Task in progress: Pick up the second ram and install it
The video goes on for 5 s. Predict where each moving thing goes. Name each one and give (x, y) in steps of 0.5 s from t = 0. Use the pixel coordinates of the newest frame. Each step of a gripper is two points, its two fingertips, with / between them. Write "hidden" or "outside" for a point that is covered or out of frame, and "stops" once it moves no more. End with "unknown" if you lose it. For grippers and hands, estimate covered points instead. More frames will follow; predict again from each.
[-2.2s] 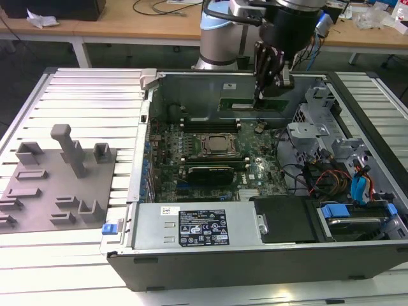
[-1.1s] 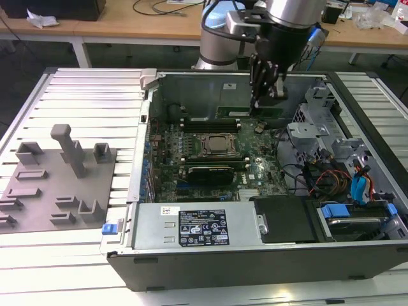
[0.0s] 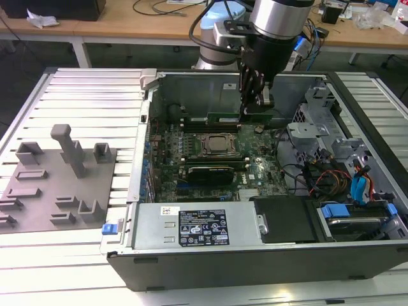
green RAM stick: (240, 119) (239, 119) (238, 120) (237, 124) (236, 128) (236, 131) (232, 133) (228, 134) (225, 133) (225, 135) (224, 137)
gripper: (242, 118)/(243, 120) (242, 118)/(243, 120) (241, 120)/(242, 121) (240, 123)/(241, 125) (240, 127)/(240, 128) (239, 130)/(239, 131) (234, 133)/(234, 135) (228, 134)/(228, 135) (228, 134)/(228, 135) (227, 135)/(228, 136) (227, 137)/(227, 138)

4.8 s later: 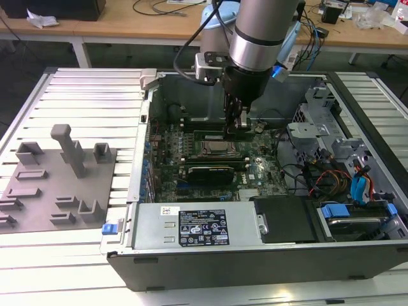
green RAM stick: (224, 136) (224, 139) (222, 142) (220, 146) (218, 150) (218, 152) (217, 154) stops
gripper: (227, 136)/(227, 137) (226, 138)/(227, 140) (224, 142)/(225, 143) (223, 146)/(224, 147) (222, 149)/(222, 151) (220, 152)/(221, 153) (220, 154)/(220, 155) stops

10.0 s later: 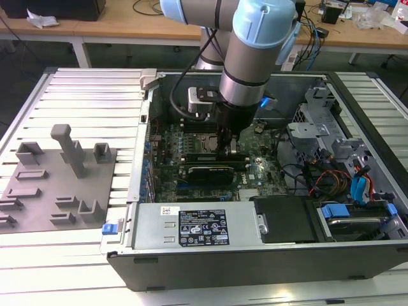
gripper: (219, 156)/(220, 160) (221, 145)/(222, 146) (222, 142)/(222, 143) (222, 142)/(222, 142) (230, 144)/(230, 144) (239, 148)/(239, 148) (239, 151)/(239, 151) (238, 154)/(238, 154) (238, 155)/(238, 155) (234, 152)/(235, 153) (219, 153)/(219, 153)

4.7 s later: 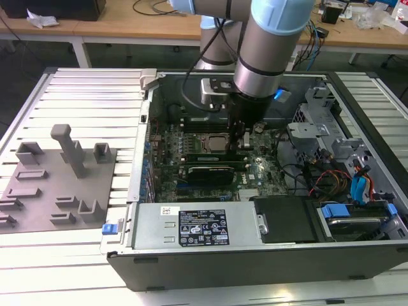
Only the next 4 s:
gripper: (230, 152)/(230, 153) (210, 153)/(210, 153) (201, 154)/(201, 154) (201, 155)/(201, 156) (201, 154)/(201, 154) (210, 153)/(210, 154) (213, 148)/(213, 148) (214, 139)/(214, 139) (214, 133)/(214, 133)

